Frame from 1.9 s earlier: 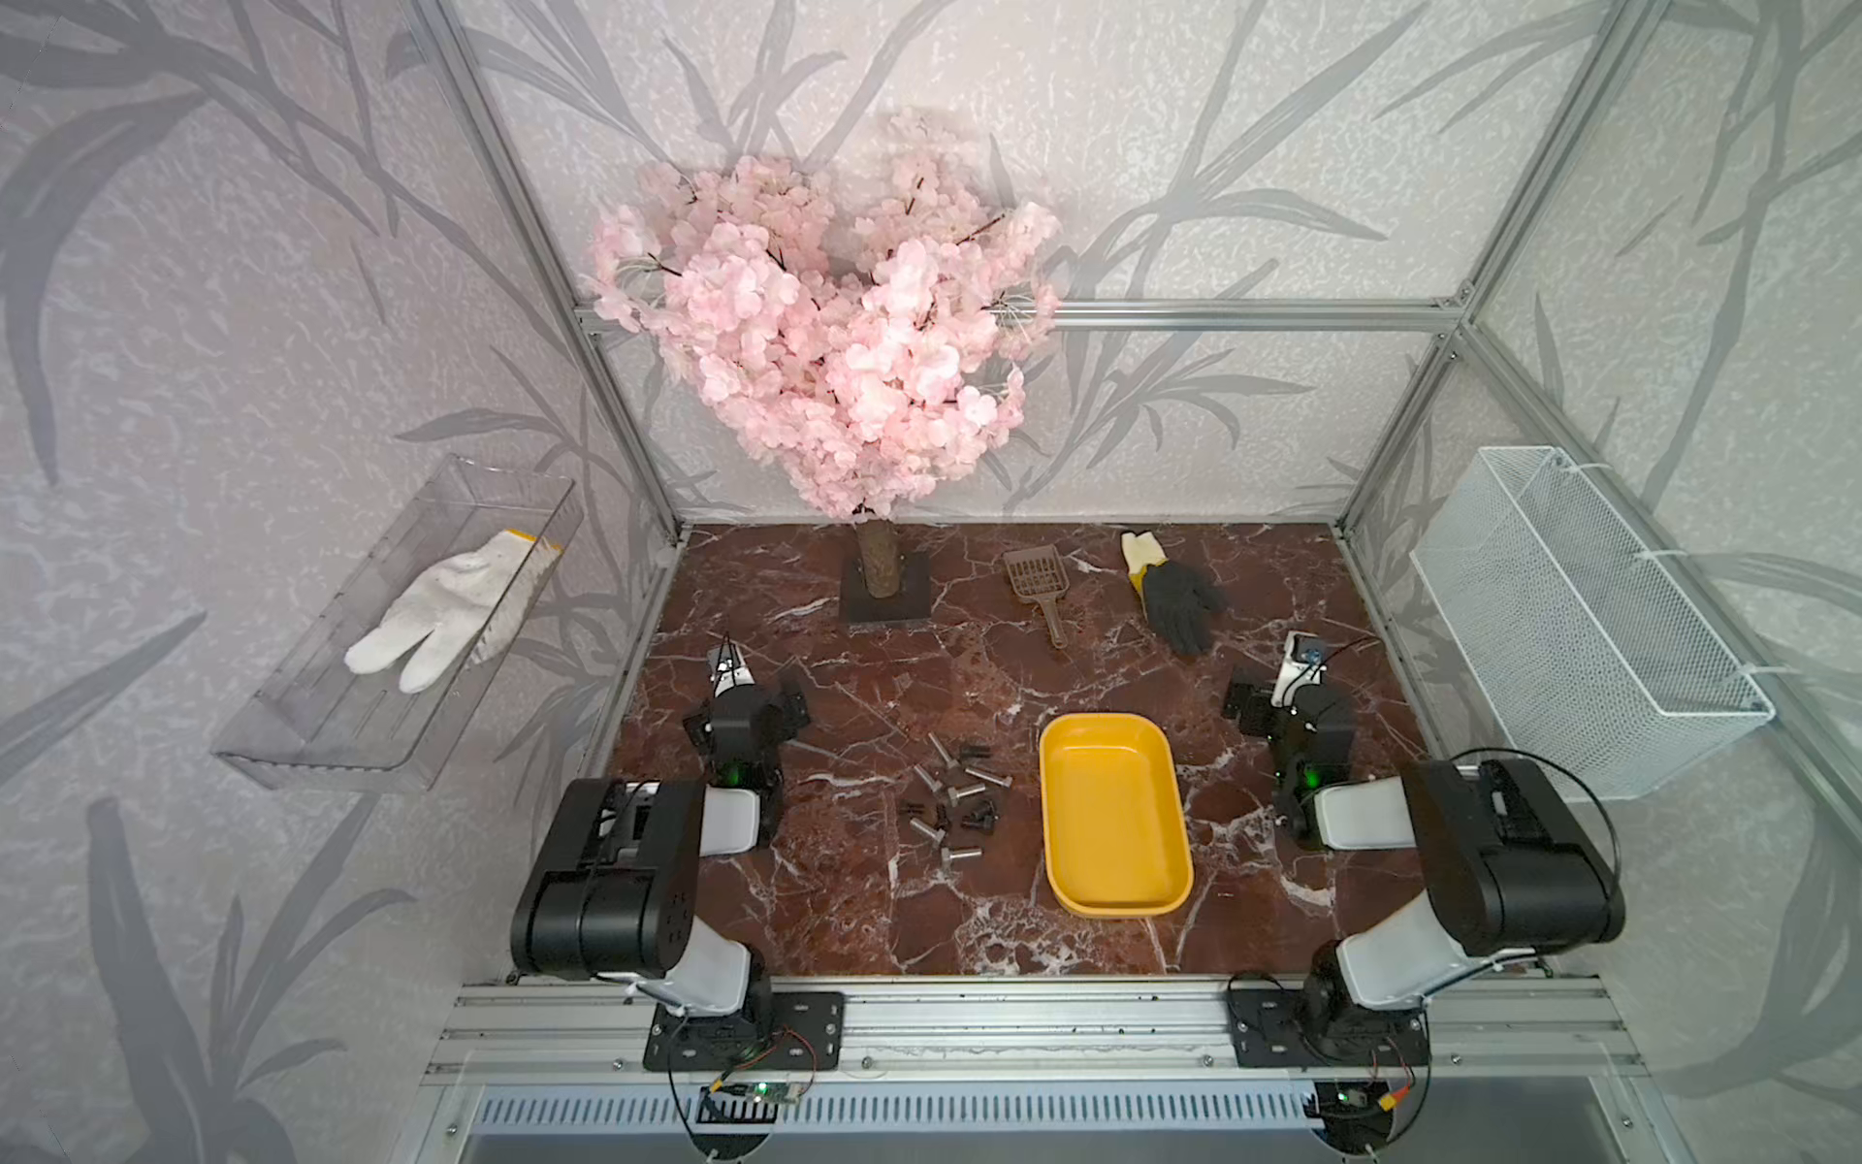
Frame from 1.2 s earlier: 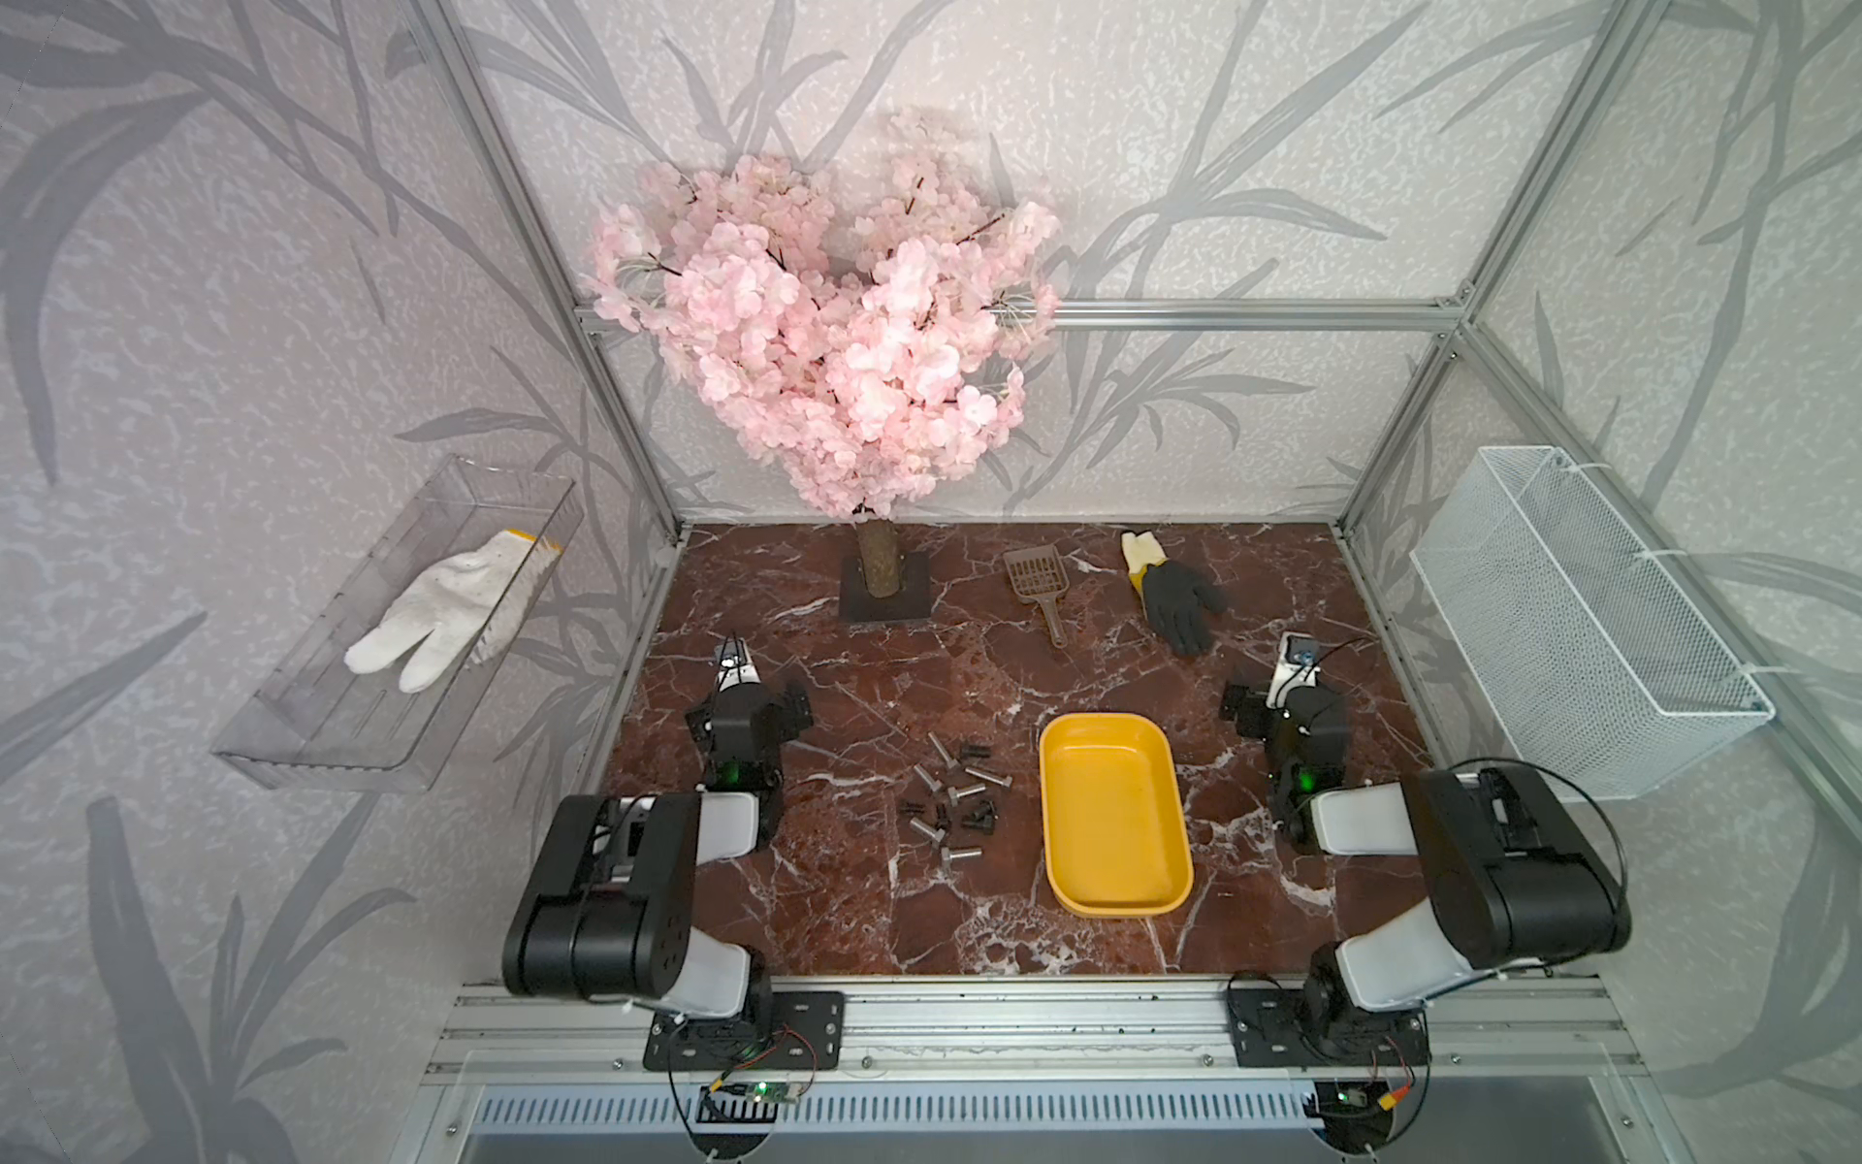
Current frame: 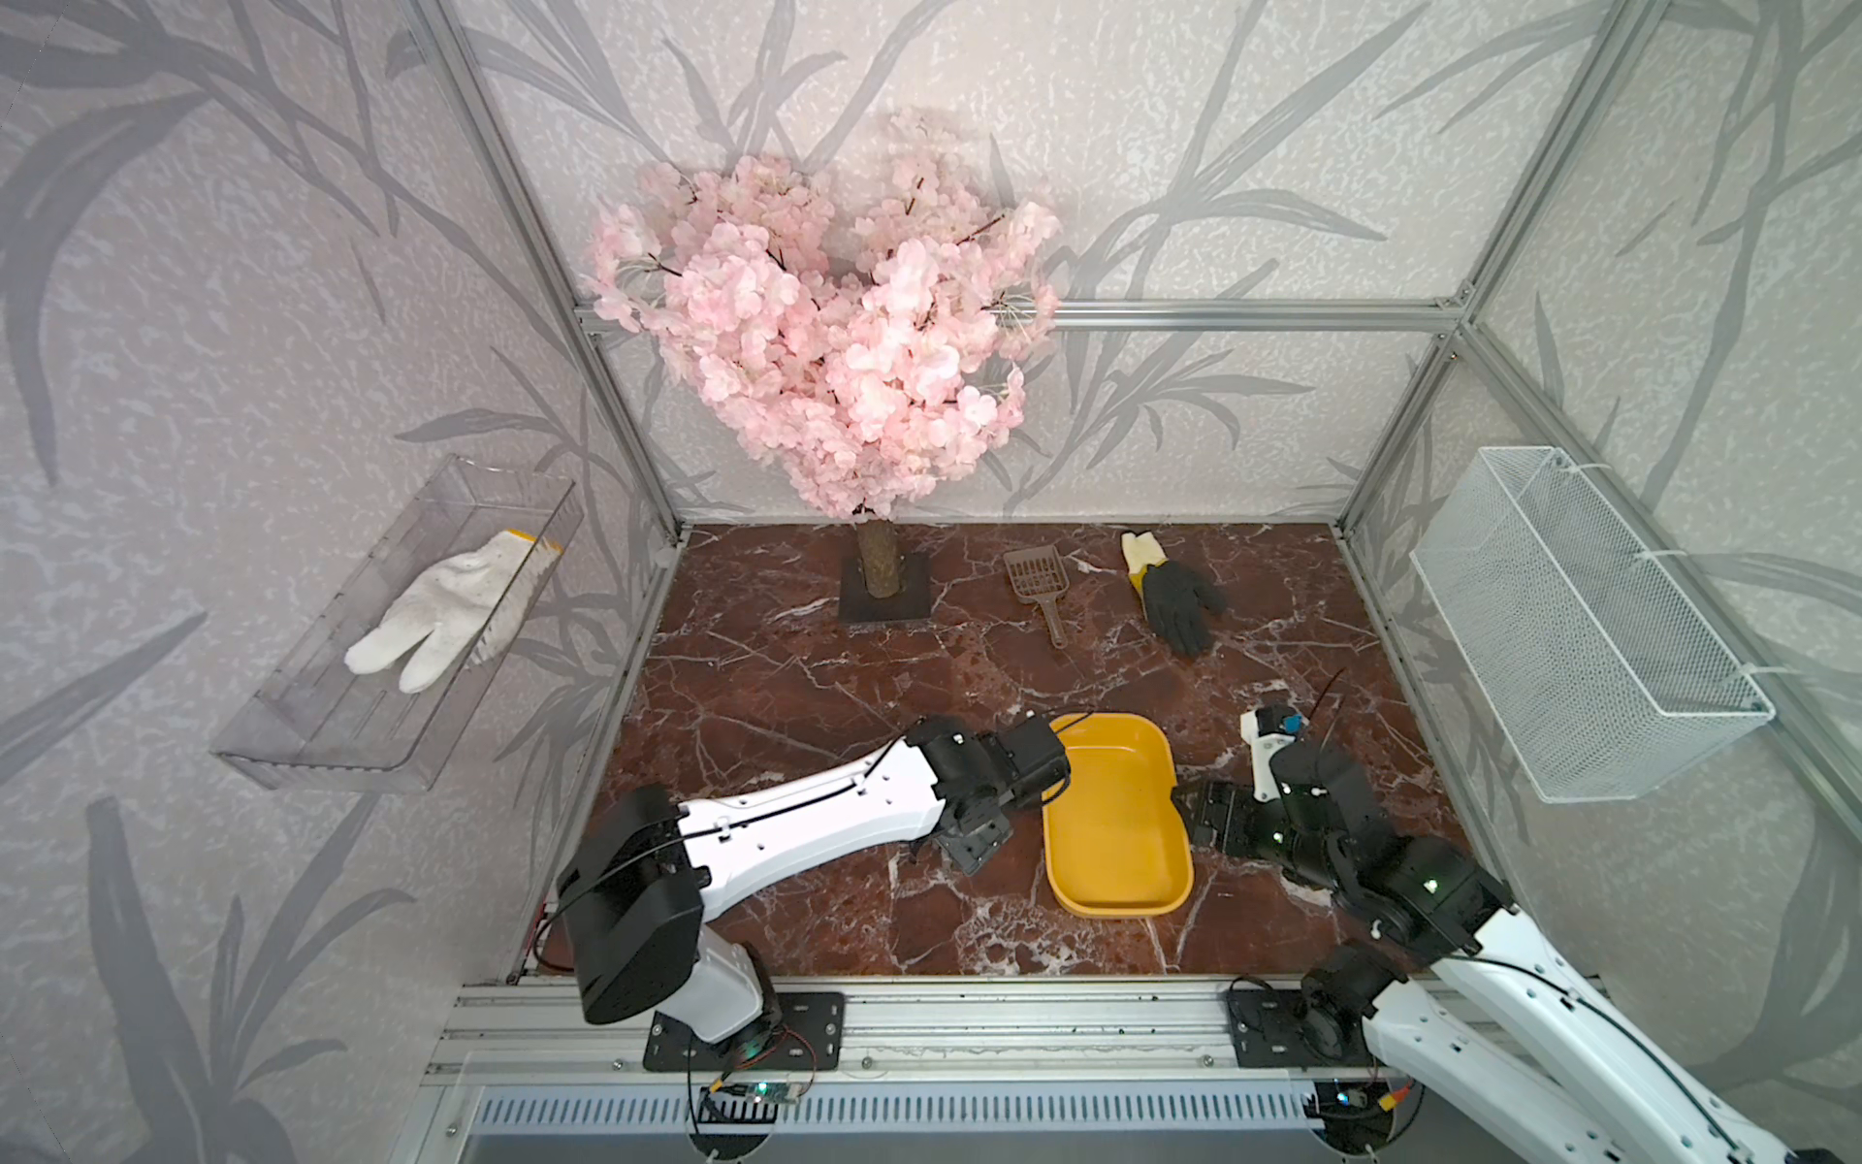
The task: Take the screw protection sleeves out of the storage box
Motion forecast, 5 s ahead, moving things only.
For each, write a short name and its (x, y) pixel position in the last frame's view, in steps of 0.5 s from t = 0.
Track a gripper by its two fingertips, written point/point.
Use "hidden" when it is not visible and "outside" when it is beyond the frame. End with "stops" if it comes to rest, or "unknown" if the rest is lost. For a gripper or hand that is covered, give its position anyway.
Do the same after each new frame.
grey screw protection sleeve: hidden hidden hidden hidden hidden (995, 809) (1015, 804) (1021, 806) (1028, 802) (1049, 768) hidden
robot's left gripper: (932, 795)/(972, 841) (953, 839)/(978, 878) (962, 849)/(982, 879) (967, 855)/(974, 866) (990, 816)/(997, 822) (989, 786)/(997, 787) (1012, 779)/(1019, 777) (1017, 783)/(1023, 781) (1014, 785)/(1020, 783) (968, 779)/(1010, 769) (895, 794)/(949, 787)
robot's right gripper: (1172, 794)/(1225, 801) (1160, 811)/(1209, 814) (1163, 811)/(1208, 814) (1161, 811)/(1200, 814) (1163, 805)/(1203, 807) (1065, 837)/(1092, 825) (1019, 858)/(1045, 839) (992, 826)/(1021, 805) (1004, 809)/(1016, 801) (1033, 798)/(1048, 792) (1100, 811)/(1118, 805)

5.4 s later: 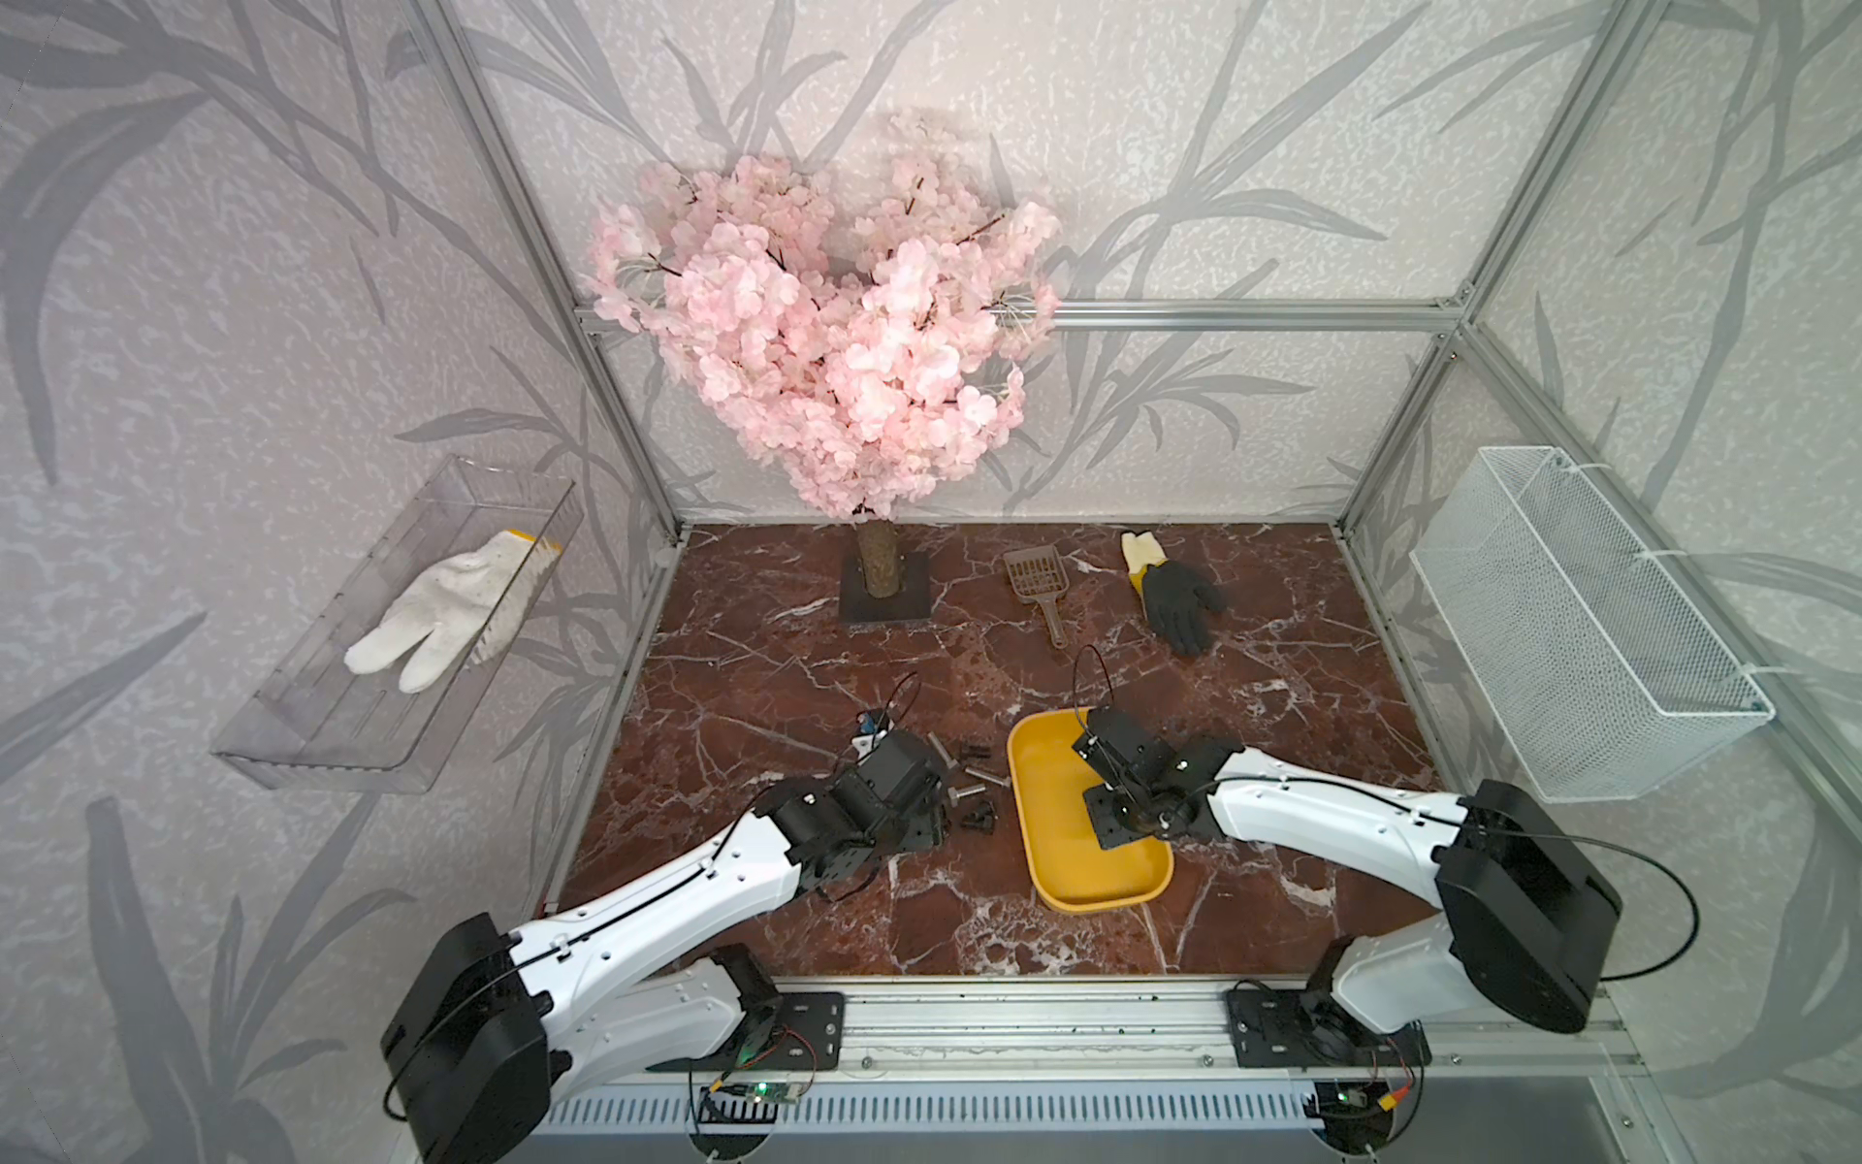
robot's left gripper: (885, 819)/(936, 811) (904, 831)/(945, 816) (909, 830)/(940, 815) (919, 822)/(939, 811) (928, 815)/(934, 812) (930, 820)/(931, 820) (915, 824)/(940, 811) (923, 820)/(943, 808) (931, 814)/(948, 804) (940, 810)/(948, 806) (922, 835)/(929, 832)
robot's right gripper: (1094, 819)/(1127, 809) (1090, 788)/(1129, 777) (1087, 785)/(1125, 769) stops

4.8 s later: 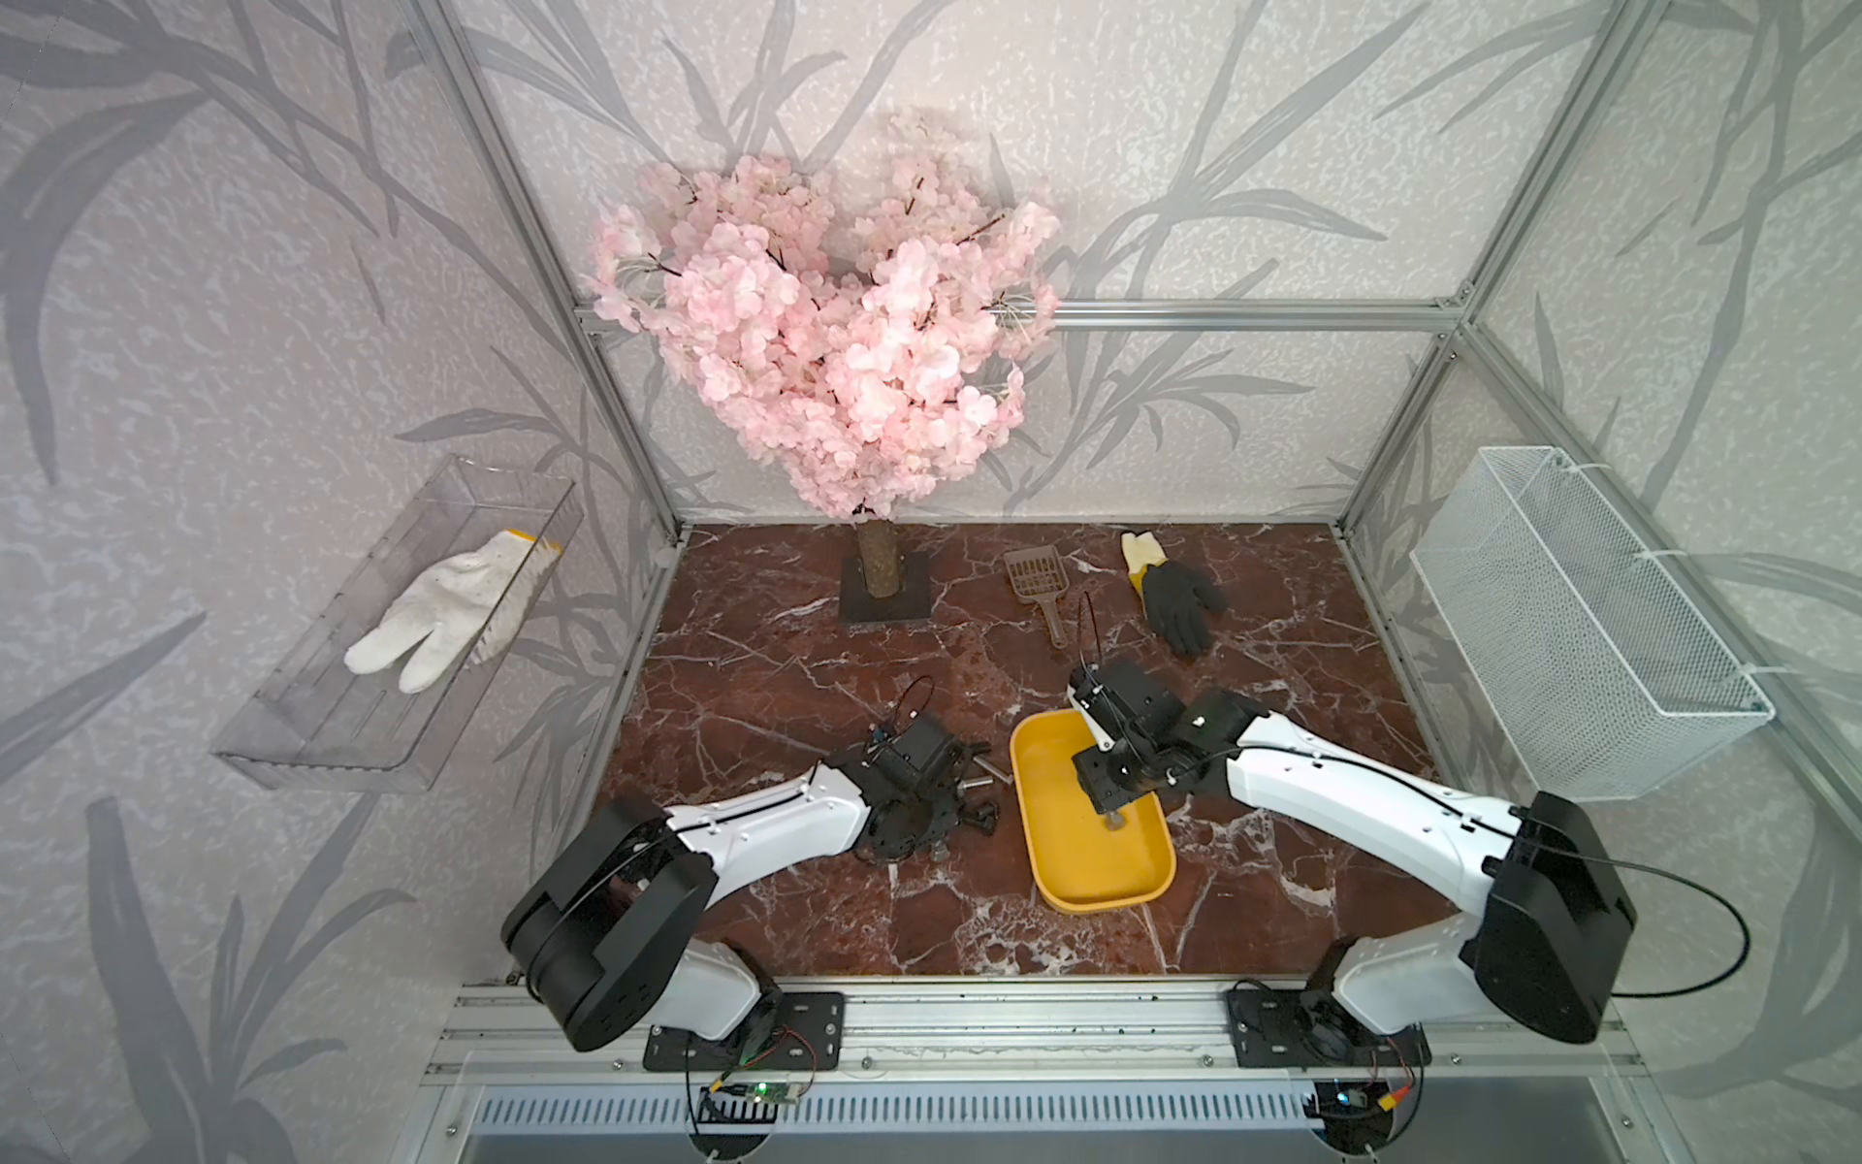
robot's left gripper: (929, 826)/(936, 823) (912, 843)/(930, 836) (921, 838)/(929, 835) (935, 804)/(942, 801) (948, 799)/(955, 795) (956, 798)/(963, 794) (962, 790)/(969, 786) (914, 797)/(956, 778) (904, 818)/(948, 805) (896, 777)/(940, 769) (903, 766)/(936, 751)
robot's right gripper: (1081, 782)/(1115, 766) (1078, 780)/(1112, 764) (1077, 780)/(1111, 765) (1026, 789)/(1062, 776) (970, 825)/(994, 816) (956, 837)/(977, 831) (951, 828)/(958, 827) (1031, 808)/(1045, 804) (1062, 828)/(1093, 817) (1062, 813)/(1095, 802) (1062, 813)/(1095, 802)

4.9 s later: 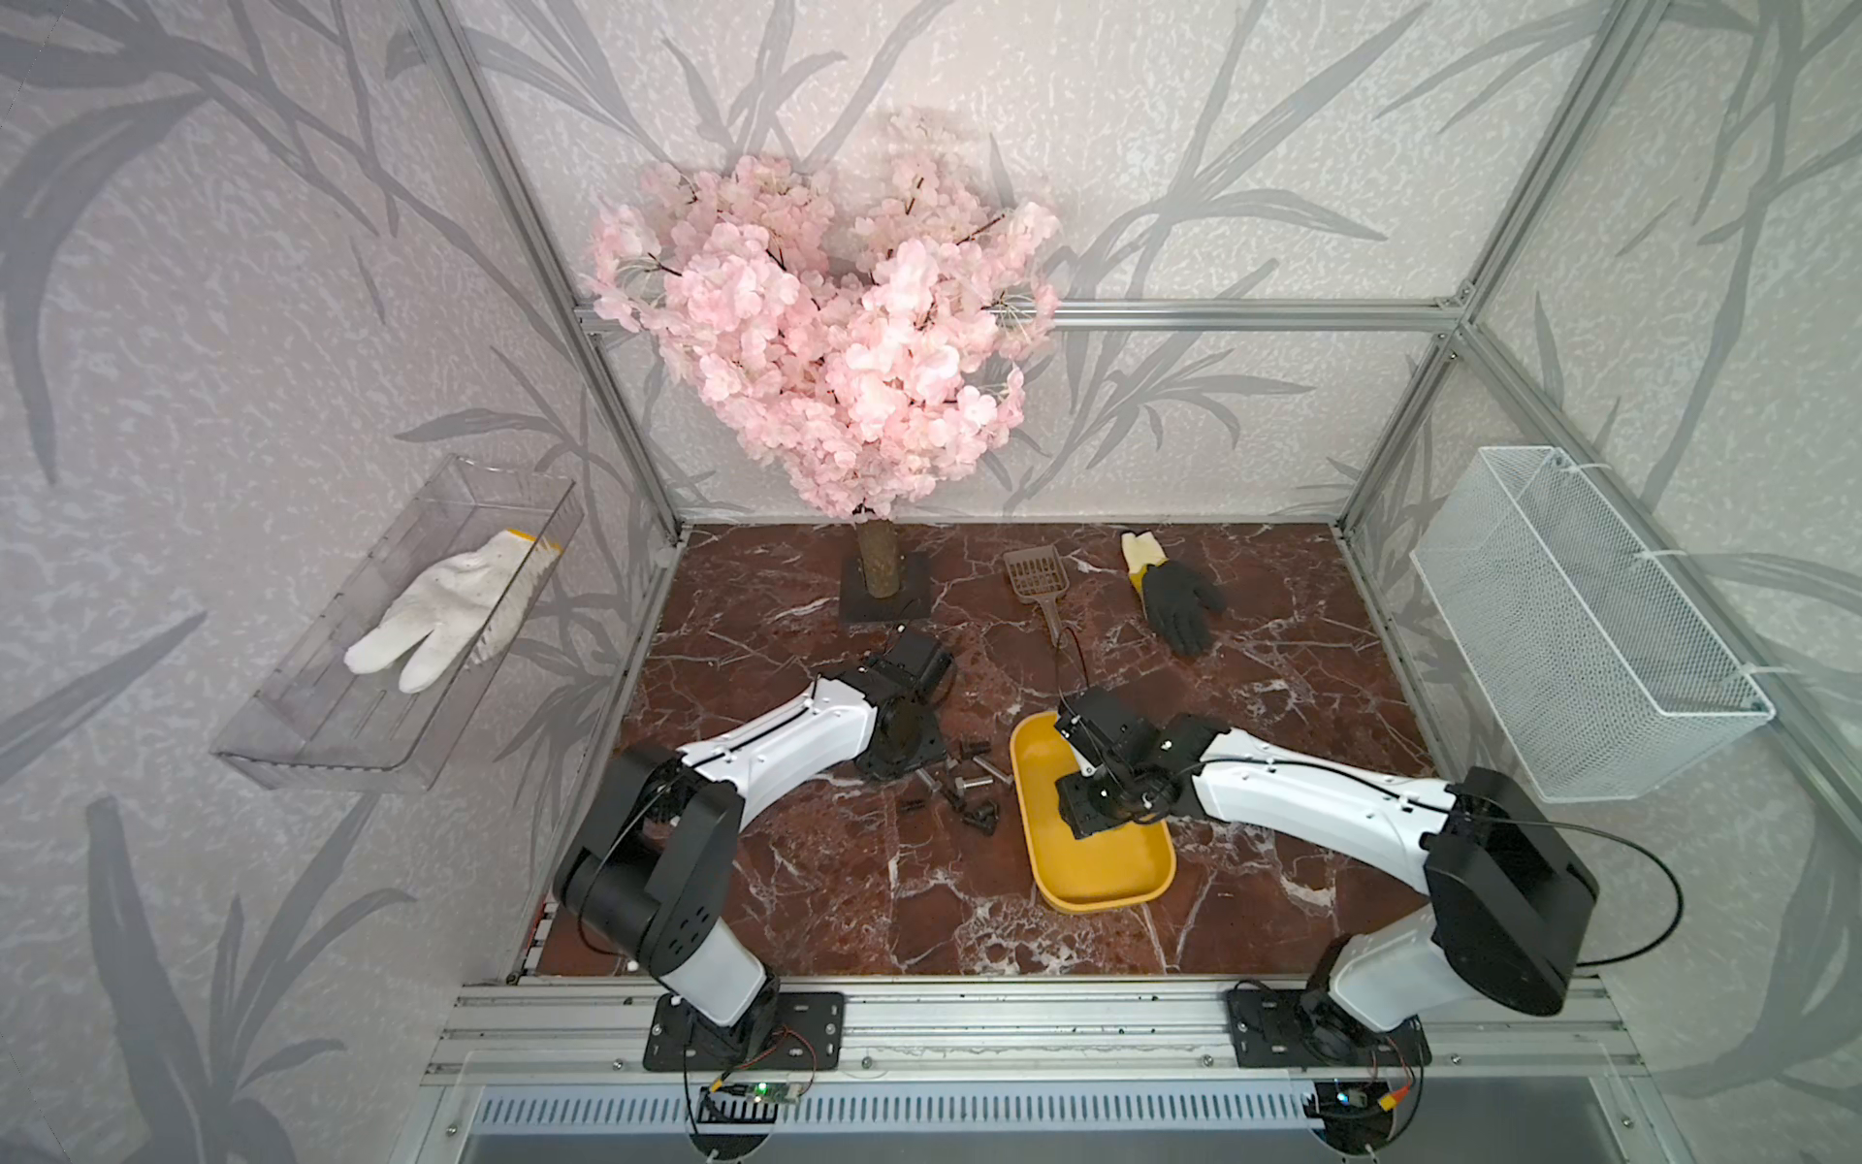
grey screw protection sleeve: (925, 777) (925, 777) (925, 777) (940, 757) (948, 757) (957, 759) (963, 760) hidden hidden hidden hidden
robot's left gripper: (895, 767)/(931, 753) (913, 771)/(938, 759) (921, 764)/(927, 761) (929, 744)/(935, 741) (944, 748)/(950, 745) (958, 751)/(964, 748) (959, 753)/(974, 746) (946, 751)/(982, 735) (939, 757)/(976, 741) (926, 759)/(963, 741) (925, 747)/(952, 731)
robot's right gripper: (1062, 813)/(1095, 802) (1063, 817)/(1095, 806) (1064, 821)/(1095, 809) (1036, 799)/(1071, 790) (955, 787)/(983, 786) (944, 783)/(964, 785) (956, 780)/(966, 781) (1056, 802)/(1072, 799) (1057, 827)/(1074, 823) (1048, 827)/(1079, 819) (1053, 814)/(1084, 806)

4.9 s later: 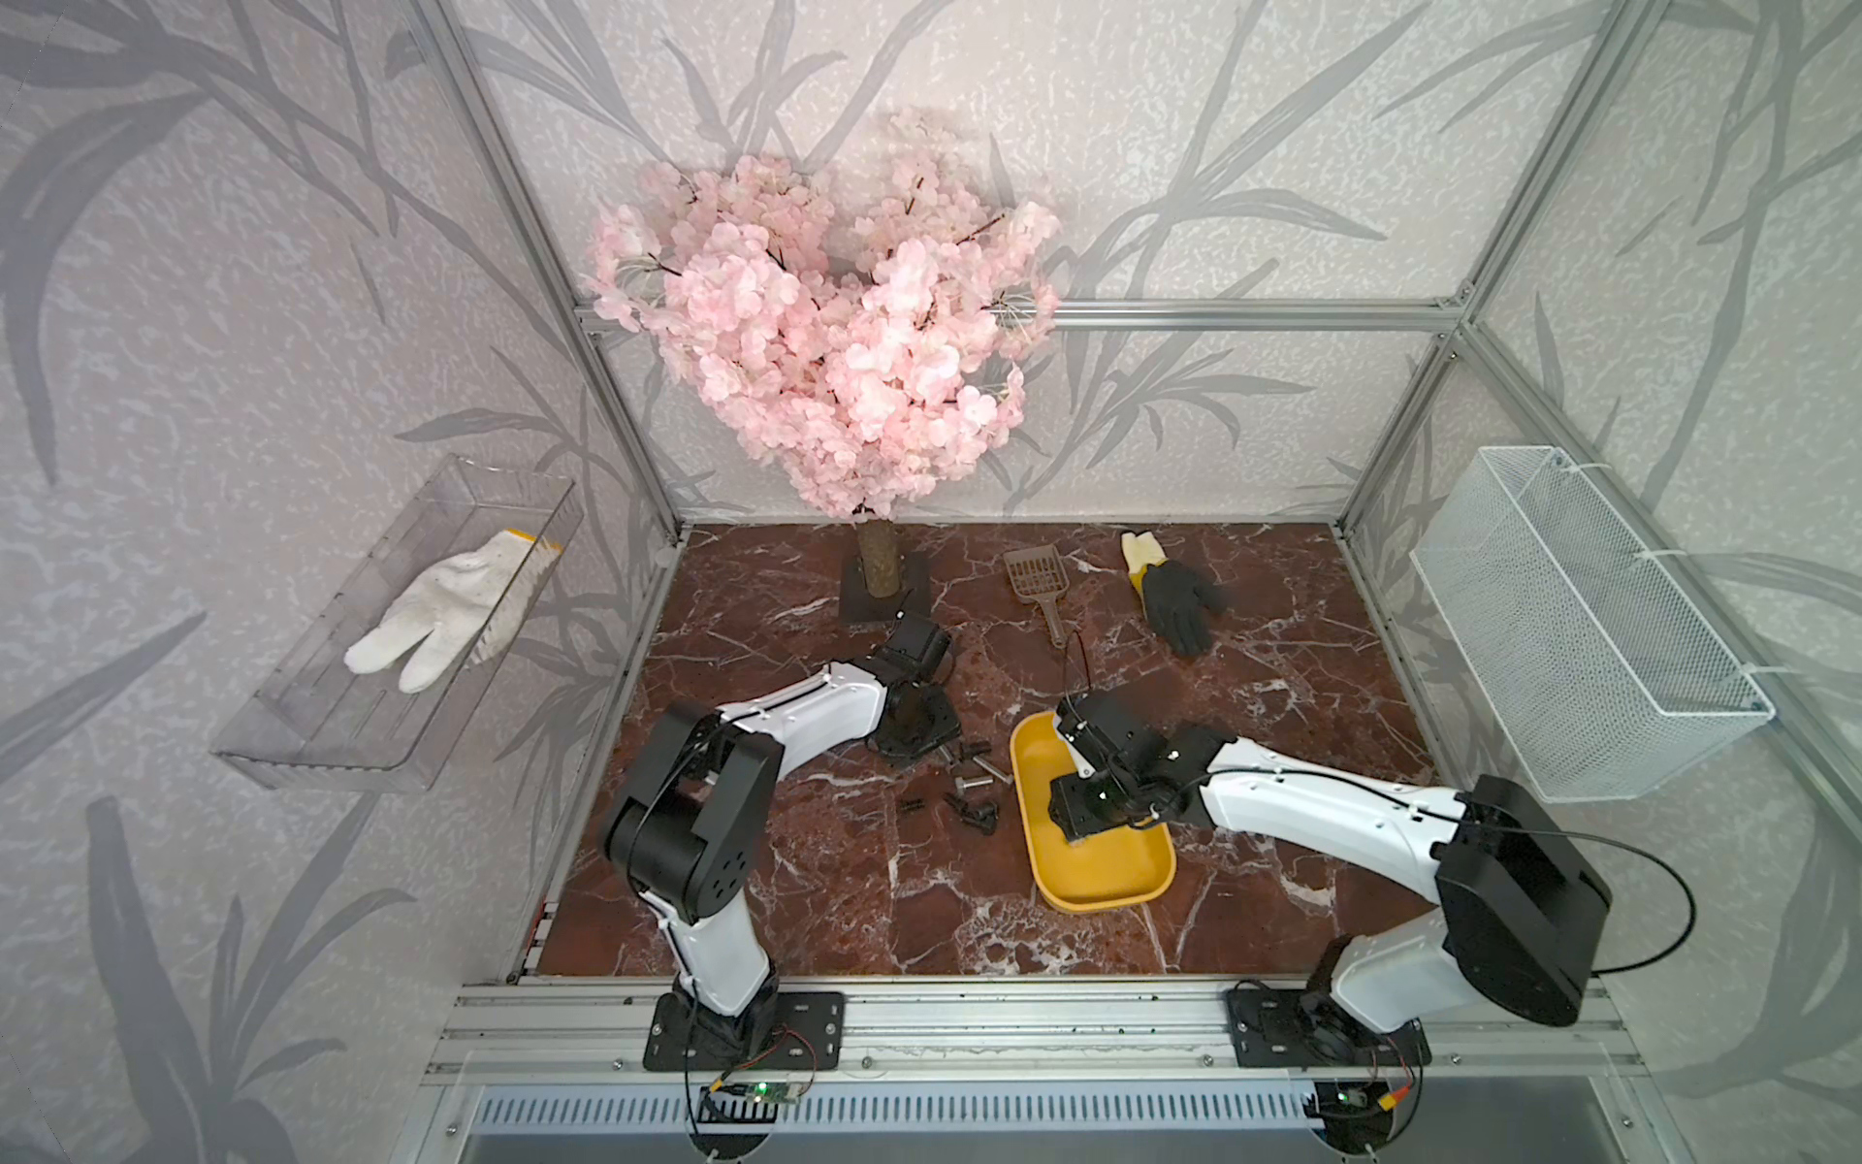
grey screw protection sleeve: (946, 751) (946, 751) (943, 748) (963, 757) (980, 768) (990, 773) hidden (1039, 809) stops
robot's left gripper: (923, 750)/(952, 733) (937, 748)/(946, 743) (937, 749)/(942, 747) (968, 751)/(973, 749) (977, 768)/(982, 766) (980, 767)/(985, 765) (954, 758)/(989, 742) (945, 760)/(982, 746) (945, 766)/(980, 753) (960, 768)/(977, 772) (962, 770)/(981, 779)
robot's right gripper: (1051, 814)/(1083, 805) (1055, 813)/(1086, 804) (1029, 800)/(1069, 788) (966, 792)/(996, 787) (967, 794)/(982, 793) (971, 793)/(980, 793) (1017, 799)/(1028, 798) (1049, 825)/(1049, 825) (1049, 815)/(1056, 813) (1063, 798)/(1073, 796) (1066, 797)/(1076, 795)

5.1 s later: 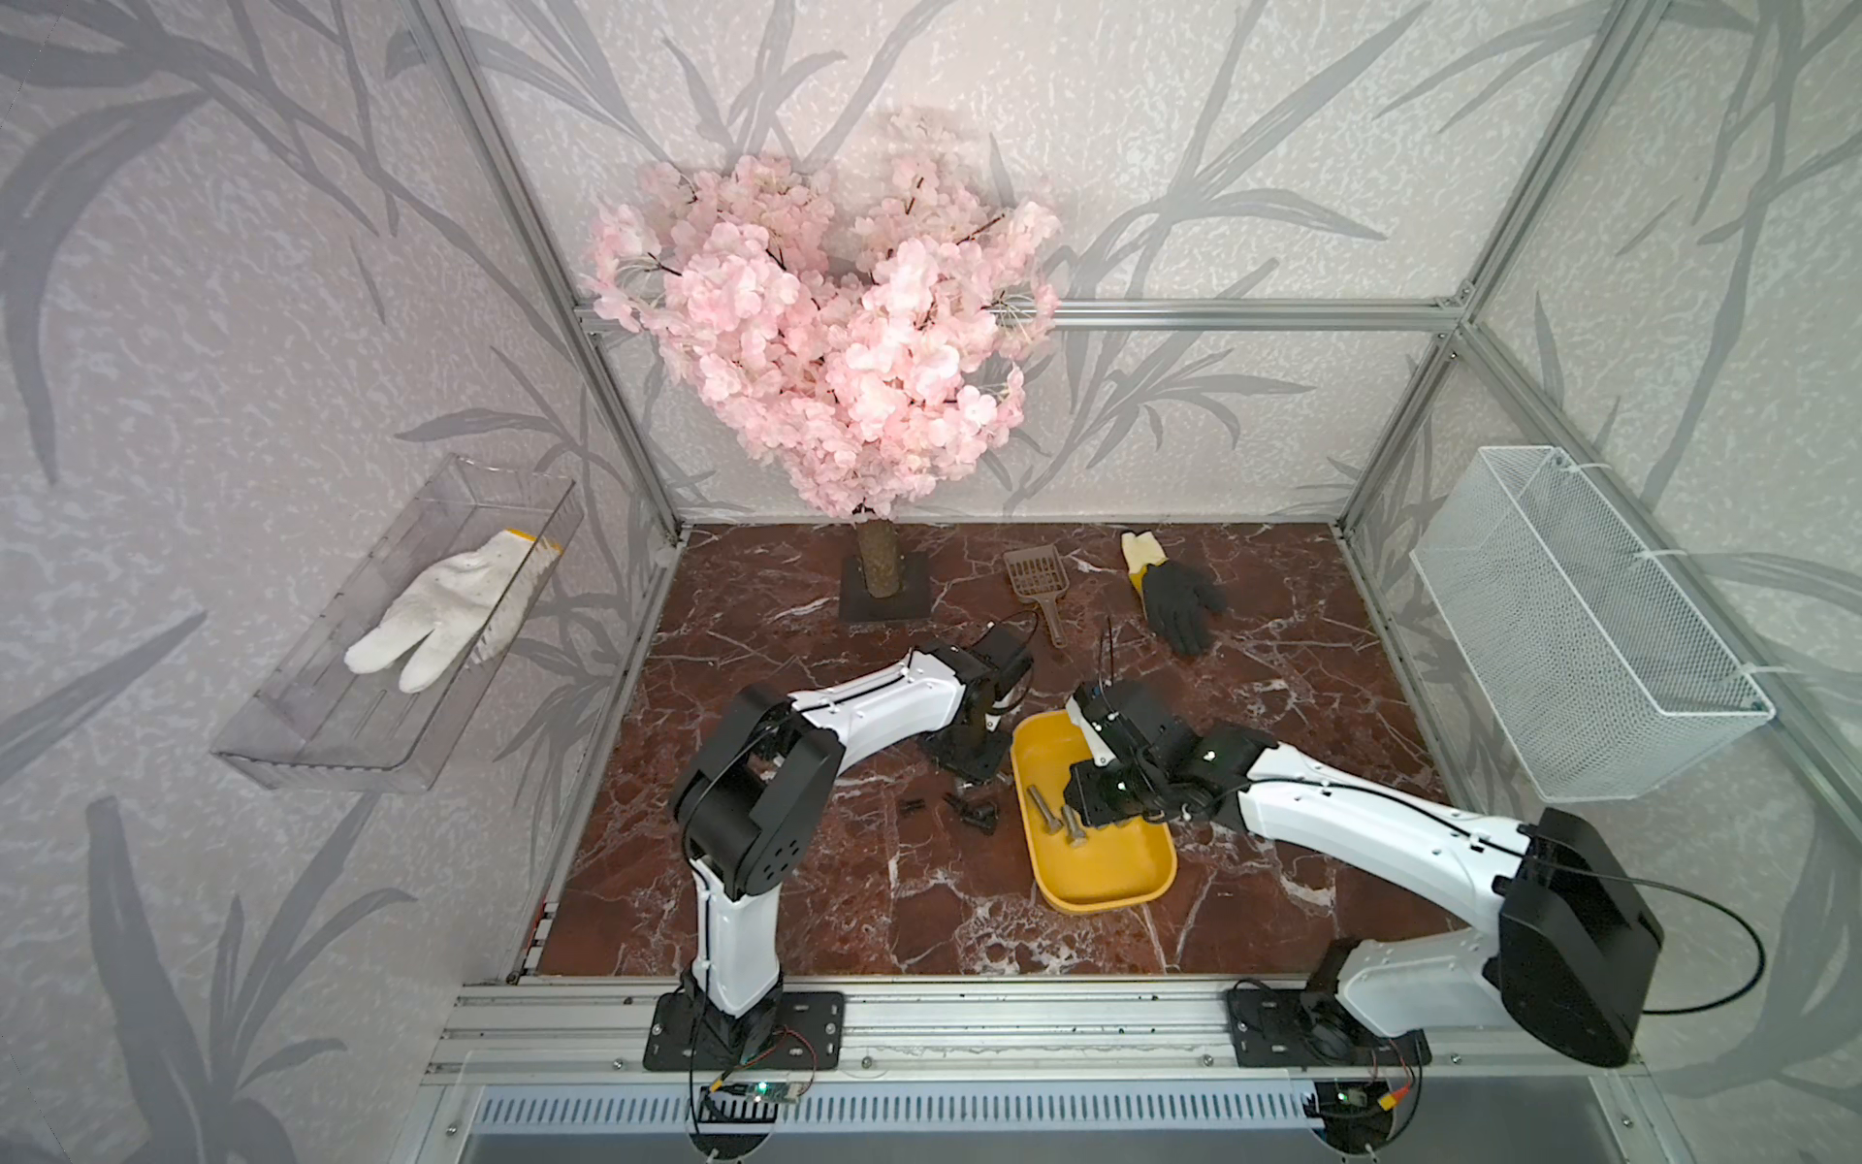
robot's left gripper: (963, 768)/(983, 778) (962, 772)/(976, 779) (927, 787)/(948, 795) (932, 784)/(960, 794) (938, 785)/(966, 798) (932, 786)/(958, 799) (926, 781)/(942, 788) (918, 785)/(940, 795) (926, 789)/(934, 792) (951, 744)/(959, 744) (986, 749)/(994, 746)
robot's right gripper: (1066, 797)/(1076, 795) (1066, 798)/(1076, 796) (1066, 800)/(1075, 798) (1064, 801)/(1074, 799) (1064, 801)/(1074, 799) (1063, 801)/(1074, 799) (1063, 801)/(1074, 799) (1062, 802)/(1073, 800) (1060, 805)/(1072, 803) (1028, 793)/(1055, 786) (984, 793)/(1009, 788)

